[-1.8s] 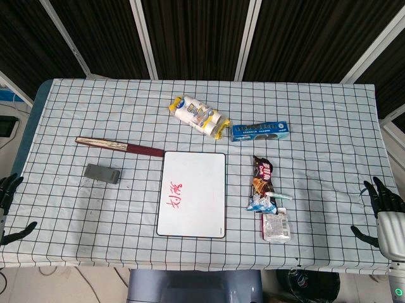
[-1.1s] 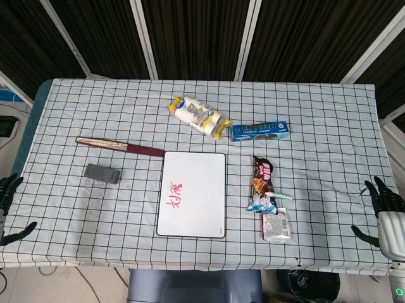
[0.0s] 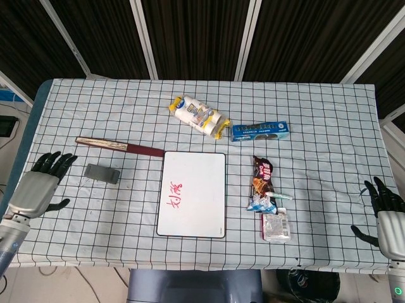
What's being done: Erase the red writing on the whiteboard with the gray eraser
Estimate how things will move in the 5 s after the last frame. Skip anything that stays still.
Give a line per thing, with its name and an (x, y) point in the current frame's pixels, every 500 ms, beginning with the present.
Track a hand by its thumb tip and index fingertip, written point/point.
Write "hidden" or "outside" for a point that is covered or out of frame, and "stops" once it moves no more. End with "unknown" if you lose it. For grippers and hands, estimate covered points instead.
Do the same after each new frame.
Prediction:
gray eraser: (102, 174) (102, 174) (102, 174) (102, 174) (102, 174) (102, 174) (102, 174) (103, 173) (121, 166) (156, 168) (175, 175)
left robot hand: (69, 200)/(77, 157) (83, 185)/(97, 155) (88, 182)/(99, 160) (91, 179)/(102, 158) (96, 182)/(106, 161) (97, 182)/(108, 162) (98, 181)/(107, 164) (99, 180)/(107, 164) (115, 173)/(125, 157) (149, 174)/(162, 158) (168, 182)/(183, 166)

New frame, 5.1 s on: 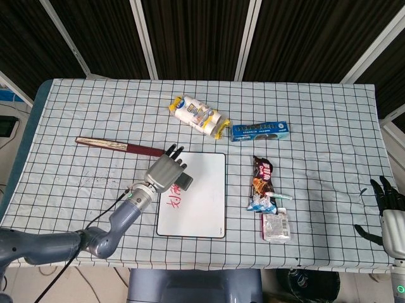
gray eraser: (176, 177) (177, 179) (177, 185) (172, 200) (173, 205) (176, 188) (165, 174) (124, 174) (105, 176) (103, 179) (103, 179)
left robot hand: (169, 183)/(184, 168) (170, 185)/(185, 170) (169, 191)/(185, 176) (164, 205)/(182, 192) (165, 210)/(184, 198) (169, 193)/(186, 180) (158, 181)/(173, 165) (118, 181)/(131, 164) (101, 185)/(111, 167) (98, 189)/(111, 157) (86, 197)/(99, 155)

